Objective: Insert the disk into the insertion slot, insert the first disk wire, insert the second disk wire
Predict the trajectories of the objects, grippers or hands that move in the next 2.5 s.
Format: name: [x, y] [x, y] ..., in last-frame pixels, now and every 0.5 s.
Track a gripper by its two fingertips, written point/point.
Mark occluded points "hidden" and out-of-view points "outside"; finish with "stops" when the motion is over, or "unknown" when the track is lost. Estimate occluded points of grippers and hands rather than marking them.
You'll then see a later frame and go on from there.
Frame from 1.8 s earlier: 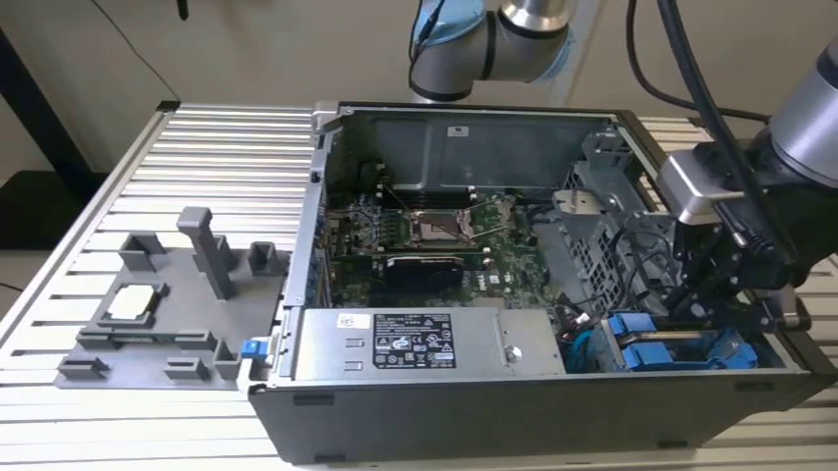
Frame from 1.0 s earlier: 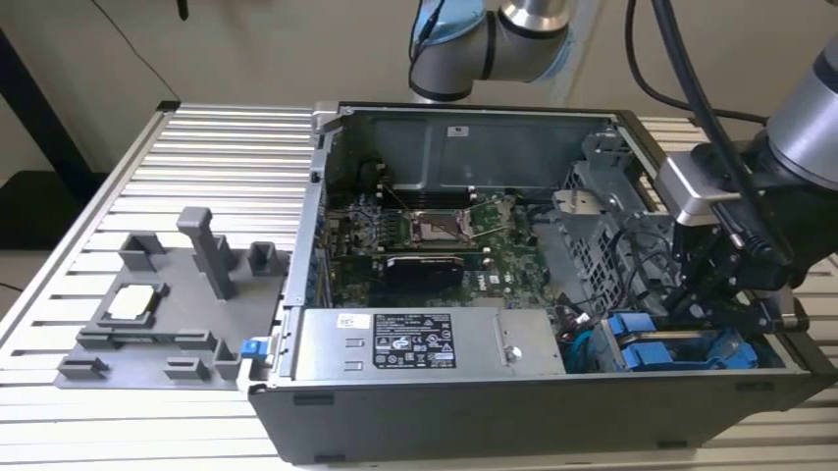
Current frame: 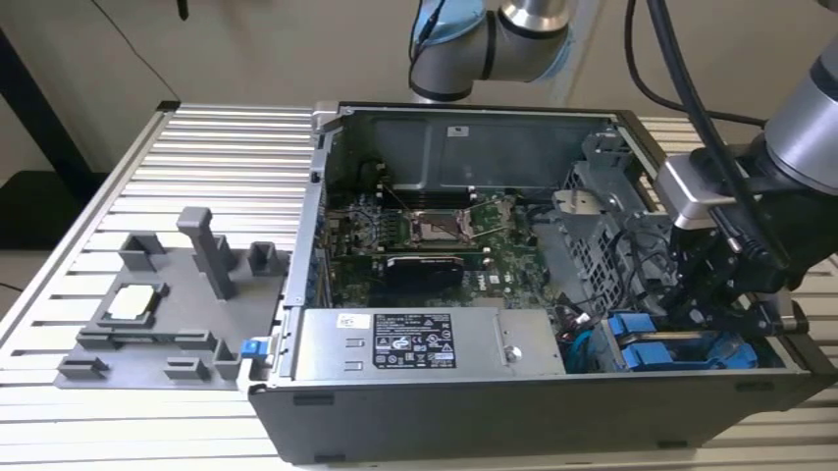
gripper: [676, 309]/[682, 319] [677, 305]/[685, 319] [680, 301]/[688, 315] [687, 292]/[696, 307] stops

